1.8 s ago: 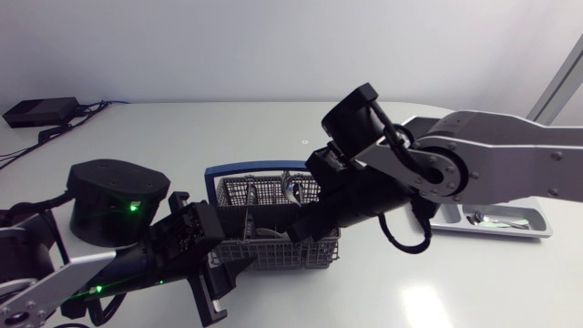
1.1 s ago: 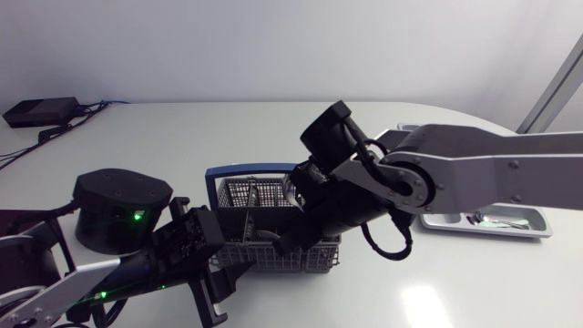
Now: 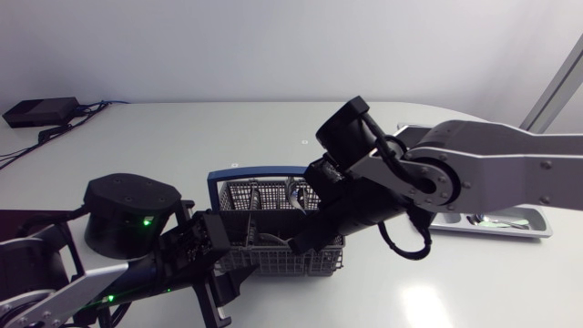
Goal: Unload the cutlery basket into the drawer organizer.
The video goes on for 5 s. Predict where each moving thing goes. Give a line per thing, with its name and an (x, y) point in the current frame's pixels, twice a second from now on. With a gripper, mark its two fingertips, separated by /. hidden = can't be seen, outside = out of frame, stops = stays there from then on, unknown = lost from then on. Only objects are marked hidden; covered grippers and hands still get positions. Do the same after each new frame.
gray cutlery basket with blue handle: (277, 227) (277, 227) (277, 228) (278, 231) (278, 234) (281, 232) (285, 230) stops
white plastic spoon: (278, 241) (278, 241) (278, 242) (278, 245) (278, 247) (282, 245) (286, 244) (290, 243) hidden hidden hidden
long metal spoon: (303, 212) (303, 212) (304, 213) (305, 217) (306, 220) (309, 218) (312, 216) stops
robot's left gripper: (248, 234)/(261, 267) (248, 234)/(261, 268) (248, 235)/(261, 269) (249, 237)/(261, 271) (250, 239)/(263, 273) (256, 240)/(268, 273) (261, 240)/(273, 273) (262, 240)/(275, 277) (300, 208)/(321, 245) (306, 221)/(325, 256) (304, 223)/(323, 258)
robot's right gripper: (300, 239)/(312, 231) (297, 240)/(312, 230) (295, 244)/(306, 236) (294, 252)/(301, 246) (295, 255)/(295, 255) (296, 245)/(296, 245) (305, 237)/(305, 237) (324, 228)/(330, 222) (353, 240)/(376, 222) (360, 234)/(384, 217) (359, 235)/(385, 217)

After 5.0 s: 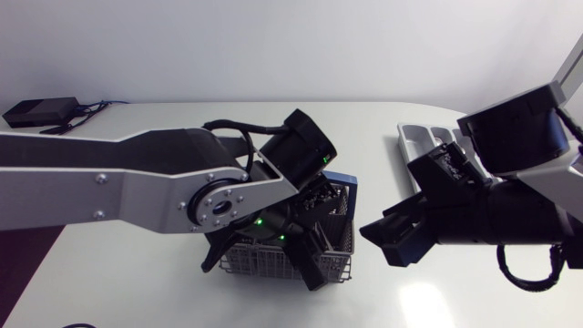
white plastic spoon: hidden hidden hidden (282, 196) (309, 198) (329, 231) (333, 237) (335, 249) (415, 212) (462, 202) (495, 202)
robot's left gripper: (304, 223)/(323, 258) (295, 225)/(313, 259) (290, 225)/(308, 258) (279, 186)/(302, 219) (314, 194)/(314, 195) (336, 229)/(336, 229) (334, 229)/(335, 230) (324, 208)/(336, 226) (274, 151)/(296, 169) (272, 184)/(297, 211) (269, 192)/(294, 220)
robot's right gripper: (359, 235)/(385, 217) (358, 236)/(384, 217) (358, 240)/(384, 221) (357, 241)/(382, 220) (358, 240)/(380, 201) (329, 260)/(344, 212) (325, 250)/(329, 237) (325, 258)/(325, 257) (405, 217)/(406, 217) (484, 195)/(484, 195) (509, 199)/(510, 199)

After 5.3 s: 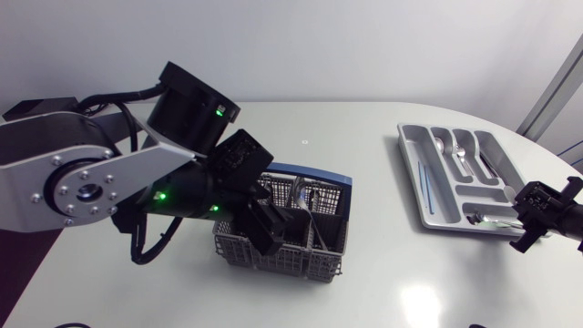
gray cutlery basket with blue handle: (283, 227) (283, 222) (283, 218) (283, 215) (283, 215) (281, 214) (268, 216) (261, 219) (261, 219) (263, 217) (267, 214)
white plastic spoon: (516, 202) (511, 209) (506, 216) (504, 220) stops
long metal spoon: (310, 211) (308, 209) (306, 206) (305, 205) (306, 206) (306, 206) (297, 208) (289, 206) (286, 204) (287, 206) (288, 210)
robot's left gripper: (269, 195)/(294, 223) (281, 202)/(305, 232) (281, 179)/(306, 201) (282, 173)/(300, 186) (292, 179)/(301, 184) (306, 174)/(307, 175) (295, 181)/(297, 182) (284, 191)/(292, 197) (242, 205)/(263, 233) (211, 245)/(218, 258) (210, 225)/(212, 229)
robot's right gripper: (512, 210)/(512, 210) (505, 228)/(524, 209) (497, 226)/(529, 203) (477, 222)/(511, 199) (471, 225)/(504, 202) (469, 225)/(502, 201) (466, 225)/(499, 201) (459, 228)/(490, 202) (417, 215)/(447, 185) (346, 195)/(363, 177) (319, 182)/(322, 179)

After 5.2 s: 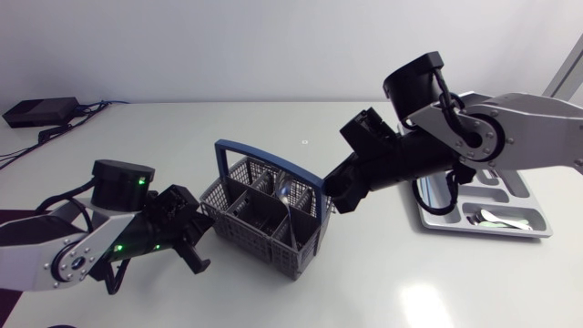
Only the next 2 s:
gray cutlery basket with blue handle: (268, 212) (284, 221) stops
long metal spoon: (289, 211) (280, 230) stops
robot's left gripper: (213, 221)/(215, 224) (232, 188)/(235, 191) (206, 172)/(222, 191) (207, 179)/(225, 207) (208, 181)/(226, 210)
robot's right gripper: (313, 193)/(316, 190) (303, 236)/(305, 232) (306, 222)/(323, 194) (292, 203)/(305, 181) (287, 201)/(289, 199)

